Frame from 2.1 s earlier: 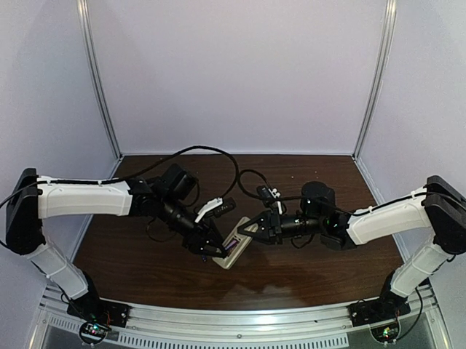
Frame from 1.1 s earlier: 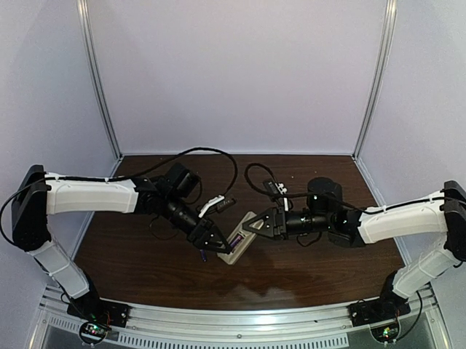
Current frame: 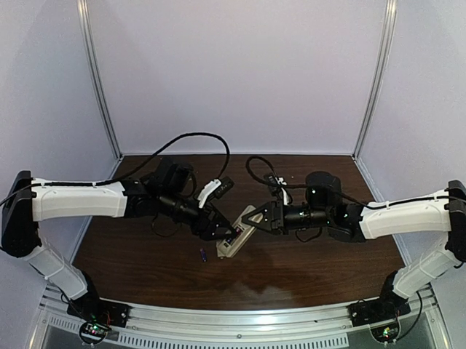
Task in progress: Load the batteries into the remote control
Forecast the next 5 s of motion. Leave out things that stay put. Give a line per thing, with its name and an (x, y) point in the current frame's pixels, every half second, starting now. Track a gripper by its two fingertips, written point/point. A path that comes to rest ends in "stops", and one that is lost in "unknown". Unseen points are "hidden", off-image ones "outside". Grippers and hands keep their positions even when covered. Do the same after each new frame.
grey remote control: (241, 231) (242, 232) (245, 230) (244, 230) (252, 229) (261, 228) (266, 224) (271, 221) (274, 222) stops
purple battery: (235, 236) (237, 235) (239, 234) (238, 233) (246, 233) (255, 231) (260, 228) (265, 225) (267, 226) stops
robot's left gripper: (229, 225)/(236, 234) (232, 228)/(238, 234) (231, 226)/(236, 230) (217, 218)/(227, 226) (197, 225)/(209, 232) (185, 245)/(198, 251) (199, 233)/(202, 252) (202, 241)/(198, 257) (205, 245)/(200, 259) (206, 249)/(202, 259) (204, 254)/(202, 261)
robot's right gripper: (242, 220)/(245, 221) (244, 221)/(247, 222) (247, 220)/(250, 221) (247, 219)/(250, 220) (262, 209)/(265, 211) (265, 216)/(266, 217) (271, 210)/(273, 211) (276, 210)/(278, 211) (279, 211)/(280, 212) stops

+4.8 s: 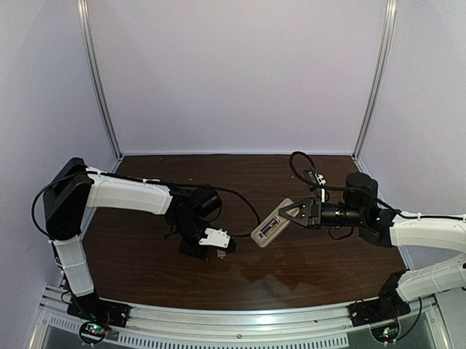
grey remote control: (275, 222) (276, 224) (272, 224) (256, 223) (246, 218) (244, 216) (244, 216) (244, 219) (243, 228) (241, 236) (236, 240)
purple battery: (269, 227) (269, 228) (266, 228) (250, 226) (239, 222) hidden hidden hidden hidden (236, 239) (231, 244)
purple battery: (203, 255) hidden (210, 213) (225, 203) (237, 212) (239, 216) (238, 217) (239, 222) (240, 232) (239, 240) (235, 245)
robot's left gripper: (206, 251)/(204, 259) (204, 257)/(203, 259) (207, 201)/(207, 202) (227, 194)/(228, 195) (242, 209)/(243, 210) (245, 210)/(246, 212) (243, 213)/(245, 214) (239, 209)/(245, 221) (222, 203)/(228, 223) (223, 216)/(221, 238) (223, 228)/(219, 247)
robot's right gripper: (280, 211)/(281, 213) (280, 212)/(282, 214) (278, 214)/(280, 216) (259, 210)/(261, 213) (250, 207)/(251, 210) (249, 202)/(250, 205) (249, 203)/(250, 206) (249, 204)/(251, 207) (248, 216)/(249, 219) (246, 223)/(247, 224) (237, 226)/(239, 226)

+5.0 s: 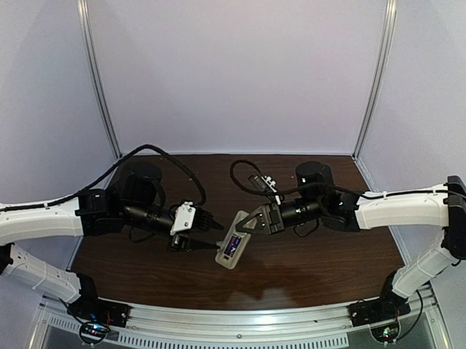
grey remote control: (236, 240) (236, 242) (237, 243) (244, 221) (249, 202) (245, 204) (242, 207) (242, 208) (243, 205) (259, 201) (266, 205)
purple battery: (231, 244) (231, 246) (232, 248) (239, 225) (242, 205) (239, 208) (236, 211) hidden (236, 209) (253, 204) (260, 208)
purple battery: (234, 246) (235, 247) (236, 248) (242, 226) (245, 206) (241, 209) (238, 212) (238, 213) (217, 248) (164, 278) hidden
robot's left gripper: (223, 229)/(219, 248) (229, 242)/(225, 254) (235, 234)/(231, 253) (203, 201)/(219, 219) (217, 191)/(236, 193) (223, 196)/(245, 200) (223, 199)/(245, 204) (223, 200)/(245, 204) (224, 203)/(241, 206) (207, 197)/(227, 202) (162, 240)/(183, 246)
robot's right gripper: (237, 227)/(239, 227) (239, 233)/(241, 233) (236, 233)/(239, 233) (252, 201)/(255, 201) (253, 191)/(256, 192) (247, 195)/(250, 196) (245, 196)/(248, 197) (244, 195)/(247, 196) (246, 193)/(248, 195) (259, 188)/(262, 190) (271, 198)/(274, 200)

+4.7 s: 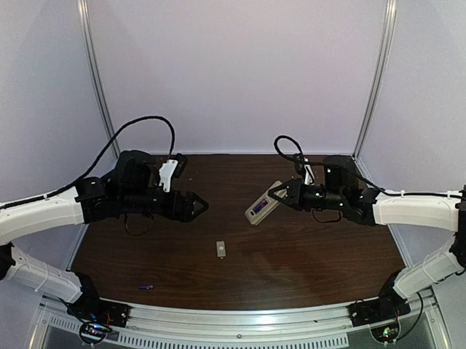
grey remote control: (266, 203) (266, 207) (265, 210) (265, 211) (264, 211) (267, 211) (290, 194) (306, 194) (314, 196) (315, 200) (311, 204)
purple battery: (260, 206) (260, 211) (260, 214) (259, 214) (259, 214) (262, 214) (283, 197) (300, 197) (308, 199) (309, 201) (306, 206)
purple battery: (146, 287) hidden hidden hidden hidden hidden hidden hidden hidden hidden (243, 244)
robot's left gripper: (185, 200)/(207, 206) (148, 266)/(167, 276) (144, 285)/(157, 298) (142, 285)/(154, 297) (145, 292)/(152, 300) (151, 296)/(152, 298) (221, 239)/(222, 241) (236, 235)/(236, 237) (238, 241)/(238, 243) (240, 238)/(238, 242) (244, 221)/(239, 239)
robot's right gripper: (269, 193)/(273, 194) (271, 200)/(274, 201) (269, 200)/(272, 202) (269, 200)/(271, 202) (269, 200)/(271, 202) (272, 200)/(275, 202) (295, 183)/(298, 185) (315, 185)/(318, 188) (319, 188)/(322, 190) (319, 189)/(322, 192) (315, 195)/(318, 198)

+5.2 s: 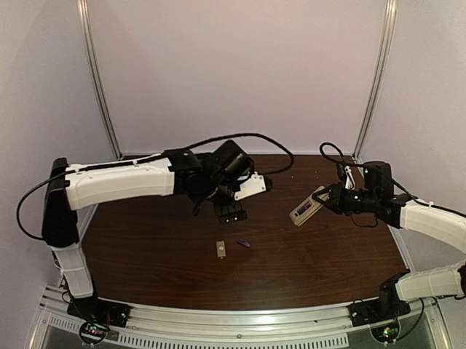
grey remote control: (309, 206) (309, 205) (311, 203) (311, 204) (312, 205) (312, 206) (311, 207) (310, 208) (292, 215) (274, 219) (268, 214)
purple battery: (304, 208) (304, 207) (305, 205) (306, 206) (307, 207) (306, 209) (306, 210) (305, 211) (286, 218) (271, 224) hidden
purple battery: (243, 244) (243, 244) (243, 244) (243, 244) (243, 244) (248, 242) (248, 239) (244, 239) (254, 213) (266, 201) hidden
robot's left gripper: (234, 183)/(240, 215) (214, 220)/(239, 232) (236, 236)/(259, 235) (240, 245)/(258, 242) (238, 244)/(251, 241) (246, 238)/(254, 237) (250, 235)/(256, 235) (249, 235)/(250, 236) (252, 196)/(253, 197) (273, 201)/(274, 202) (272, 209)/(273, 211)
robot's right gripper: (313, 196)/(317, 198) (313, 195)/(317, 197) (315, 193)/(318, 195) (315, 194)/(319, 196) (315, 195)/(319, 197) (315, 196)/(319, 198) (315, 198)/(319, 200) (315, 198)/(318, 200) (298, 204)/(301, 206) (276, 208)/(278, 210) (271, 202)/(272, 205)

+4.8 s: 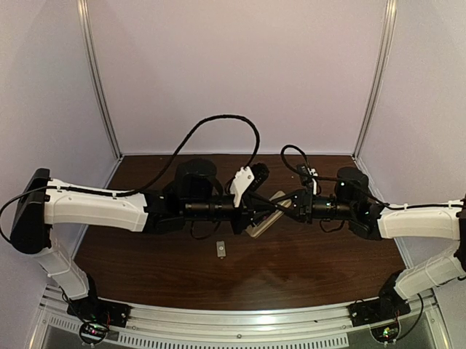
grey remote control: (268, 214) (267, 214) (267, 214) (266, 212) (265, 213) (263, 218) (261, 219) (258, 222) (256, 225) (249, 237) (243, 246)
purple battery: hidden hidden hidden hidden (258, 217) (256, 220) (254, 222) (252, 225) (250, 229) (244, 240) (238, 250)
purple battery: hidden hidden hidden (262, 215) (260, 217) (259, 222) (258, 223) (255, 226) (253, 230) (248, 242) (242, 251)
robot's left gripper: (274, 207)/(275, 209) (271, 209)/(272, 210) (268, 210)/(269, 211) (264, 211)/(267, 215) (257, 200)/(265, 213) (243, 196)/(251, 212) (241, 207)/(249, 230) (242, 212)/(250, 232) (241, 212)/(251, 233) (232, 211)/(233, 234) (241, 238)/(238, 251)
robot's right gripper: (272, 203)/(273, 205) (271, 202)/(272, 205) (270, 202)/(271, 205) (269, 201)/(271, 203) (269, 201)/(270, 204) (268, 205)/(268, 208) (263, 205)/(264, 208) (259, 210)/(260, 212) (259, 212)/(259, 214) (254, 224)/(255, 226) (242, 236)/(243, 238)

